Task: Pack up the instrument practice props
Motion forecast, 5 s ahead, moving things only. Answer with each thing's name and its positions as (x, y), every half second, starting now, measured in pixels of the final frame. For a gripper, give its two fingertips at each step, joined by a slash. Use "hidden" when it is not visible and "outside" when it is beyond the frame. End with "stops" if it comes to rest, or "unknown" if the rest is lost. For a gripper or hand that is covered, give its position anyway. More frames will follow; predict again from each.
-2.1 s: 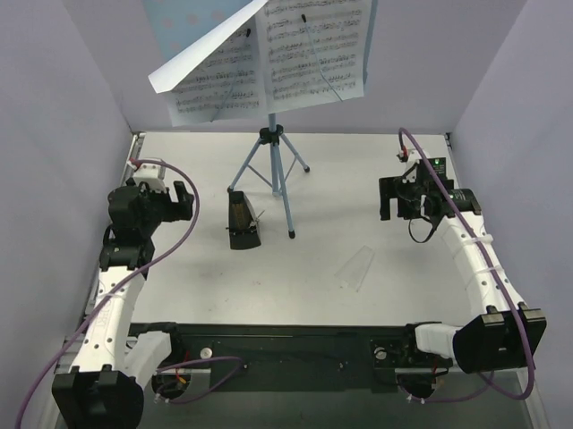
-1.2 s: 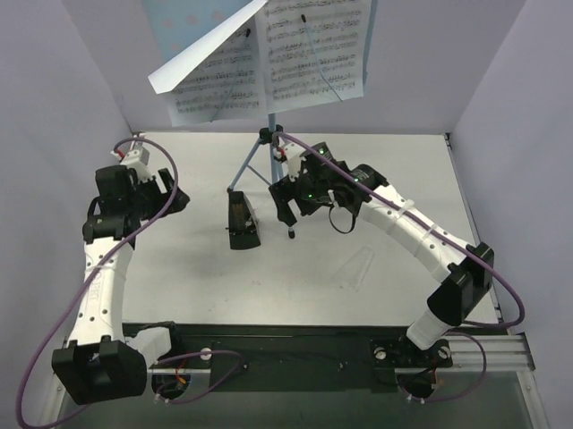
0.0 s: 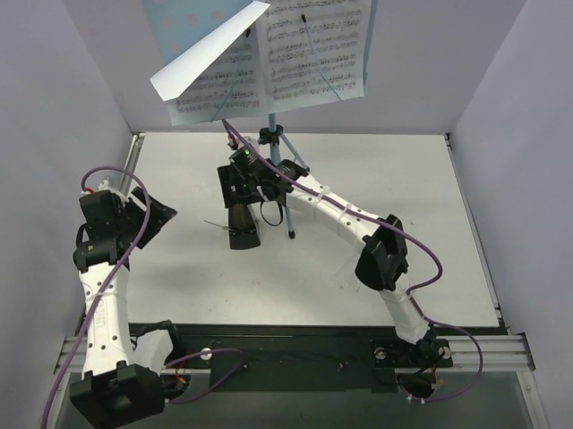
black metronome: (243, 223) (243, 227) (247, 243) (253, 255) (253, 255) (253, 255) (259, 258) (270, 262) stops
robot's left gripper: (158, 229)/(175, 211) (177, 227)/(197, 215) (188, 218)/(211, 219) (221, 226)/(234, 247) (240, 218)/(243, 248) (250, 225)/(245, 249) (256, 231)/(252, 250) (269, 234)/(270, 254) stops
robot's right gripper: (226, 202)/(249, 196) (227, 208)/(241, 202) (244, 240)/(249, 228) (267, 253)/(274, 225) (317, 248)/(327, 224) (322, 259)/(328, 233) (318, 263)/(322, 240) (299, 264)/(302, 245) (290, 263)/(290, 244) (282, 251)/(284, 239) (285, 251)/(286, 245)

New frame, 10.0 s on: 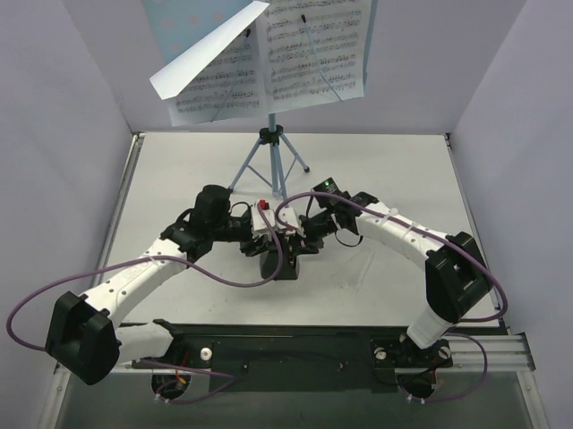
clear plastic metronome cover: (355, 268) (355, 268) (355, 268) (355, 268) (351, 268) (358, 271) (363, 269) (363, 269) (364, 269) (366, 270) (356, 250)
robot's left gripper: (275, 227)/(278, 247) (264, 213)/(272, 241) (251, 211)/(265, 237) (248, 215)/(264, 238) (243, 216)/(260, 240) (242, 219)/(257, 245) (232, 216)/(250, 239) (231, 214)/(250, 236) (237, 215)/(255, 239) (240, 218)/(257, 243) (243, 221)/(258, 247)
robot's right gripper: (289, 255)/(287, 248) (315, 229)/(322, 211) (341, 230)/(370, 233) (349, 258)/(373, 270) (343, 260)/(356, 263) (347, 271)/(355, 263) (343, 264)/(360, 244) (347, 269)/(359, 249) (350, 278)/(359, 261) (353, 274)/(358, 263) (354, 259)/(363, 249)

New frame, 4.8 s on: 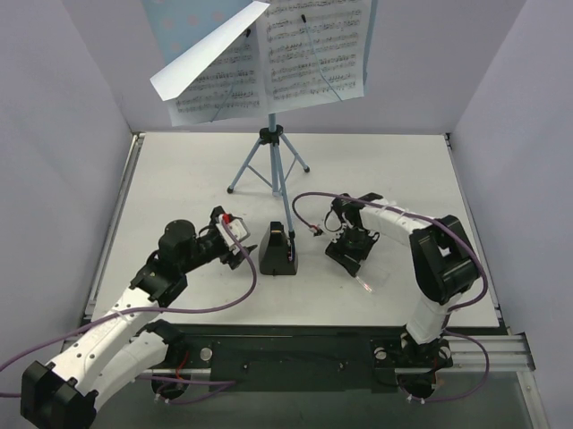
clear plastic metronome cover: (367, 269) (333, 212) (305, 193) (302, 191) (311, 191) (317, 212) (305, 228) (297, 234) (296, 235) (296, 238) (294, 239)
robot's left gripper: (241, 220)/(257, 245) (253, 208)/(267, 236) (287, 201)/(297, 231) (283, 195)/(297, 223) (269, 199)/(283, 228) (266, 206)/(274, 232) (274, 221)/(275, 237) (277, 220)/(279, 236) stops
robot's right gripper: (354, 274)/(361, 262) (326, 213)/(336, 201) (292, 197)/(303, 189) (292, 193)/(302, 184) (299, 193)/(309, 184) (309, 220)/(312, 206) (299, 231)/(300, 217) (289, 232)/(290, 218) (288, 234)/(289, 219) (291, 239)/(291, 224) (289, 239)/(289, 224)

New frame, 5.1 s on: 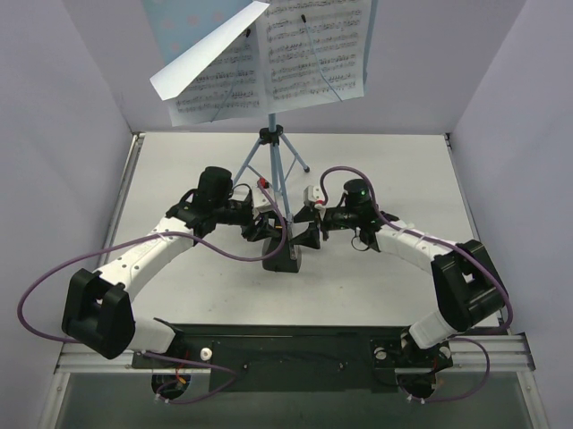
black metronome: (281, 248) (281, 248) (281, 247) (281, 245) (280, 246) (279, 246) (272, 247) (271, 247) (272, 246) (279, 242) (299, 238)
clear plastic metronome cover: (294, 240) (292, 241) (292, 241) (291, 240) (290, 240) (289, 241) (280, 242) (280, 242) (281, 241) (290, 238) (312, 234)
robot's left gripper: (277, 218)/(279, 234) (277, 218)/(279, 234) (277, 217)/(279, 234) (279, 217)/(282, 233) (272, 215)/(277, 239) (245, 219)/(257, 240) (229, 230)/(247, 250) (234, 239)/(251, 261) (234, 244)/(250, 266) (237, 245)/(252, 267) (266, 246)/(277, 271)
robot's right gripper: (289, 239)/(290, 224) (289, 243)/(289, 227) (288, 241)/(288, 226) (285, 241)/(285, 226) (293, 250)/(297, 222) (287, 224)/(292, 195) (279, 234)/(279, 207) (269, 241)/(271, 215) (257, 245)/(264, 220) (267, 228)/(273, 217) (308, 220)/(322, 219)

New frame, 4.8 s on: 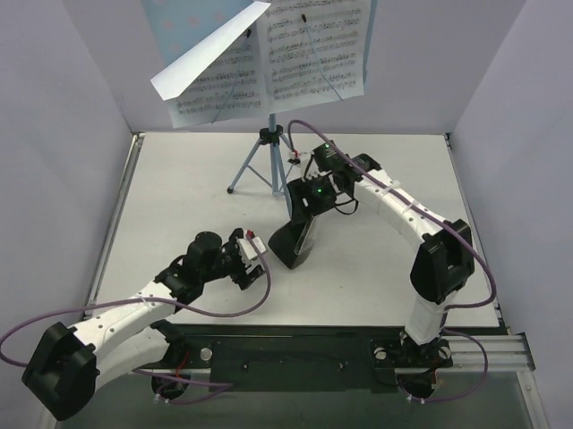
black metronome: (294, 238) (309, 238) (312, 239) (312, 239) (312, 239) (312, 239) (379, 234) (445, 245) (452, 252) stops
clear plastic metronome cover: (306, 234) (322, 235) (324, 237) (324, 237) (324, 237) (325, 237) (389, 236) (454, 245) (461, 250) stops
robot's left gripper: (253, 248)/(266, 272) (276, 246)/(289, 271) (277, 247)/(290, 272) (279, 240)/(293, 265) (284, 245)/(294, 265) (280, 239)/(293, 264) (257, 222)/(274, 245) (256, 224)/(272, 246) (254, 225)/(271, 248) (248, 220)/(264, 244) (239, 204)/(255, 229)
robot's right gripper: (296, 222)/(308, 217) (314, 221)/(327, 223) (317, 222)/(330, 225) (318, 222)/(330, 226) (318, 222)/(330, 226) (321, 221)/(334, 224) (383, 222)/(398, 223) (444, 230)/(462, 229) (446, 231)/(480, 229) (426, 198)/(460, 192) (372, 176)/(397, 165)

